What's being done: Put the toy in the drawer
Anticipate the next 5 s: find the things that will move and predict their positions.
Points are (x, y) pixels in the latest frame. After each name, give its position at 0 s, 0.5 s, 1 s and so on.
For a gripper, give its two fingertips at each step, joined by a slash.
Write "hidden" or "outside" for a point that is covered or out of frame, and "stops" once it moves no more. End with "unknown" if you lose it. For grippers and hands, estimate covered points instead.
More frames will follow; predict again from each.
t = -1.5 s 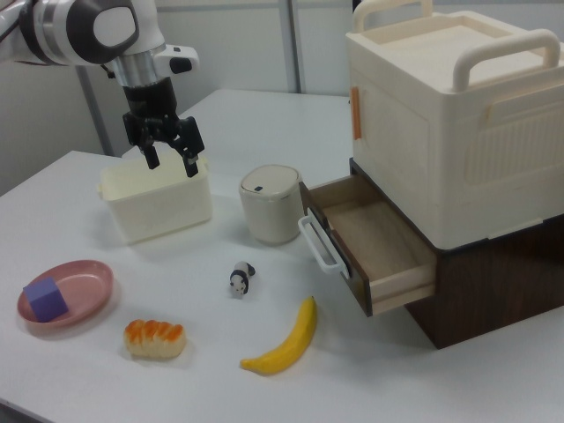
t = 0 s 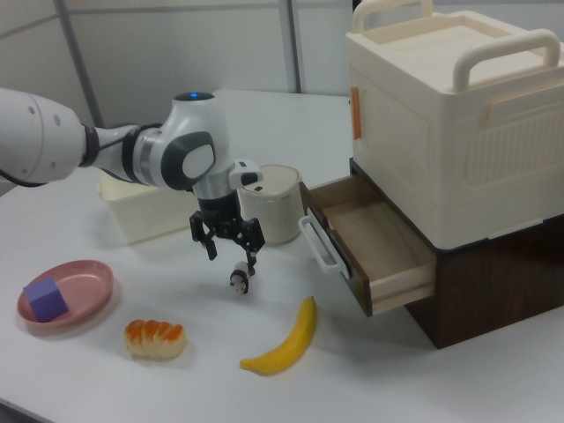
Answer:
panda toy: (241, 278) (241, 278) (245, 258) (251, 224) (258, 190) (289, 201) (327, 225) (360, 246) stops
gripper: (252, 266)/(216, 260) (255, 280)/(230, 277) (249, 273)/(234, 272) (232, 232)/(216, 231) (256, 191)/(239, 193) (327, 182)/(307, 190) (369, 194)/(342, 208) (355, 169)/(313, 192) (271, 176)/(231, 184) (215, 178)/(180, 170) (187, 178)/(151, 170)

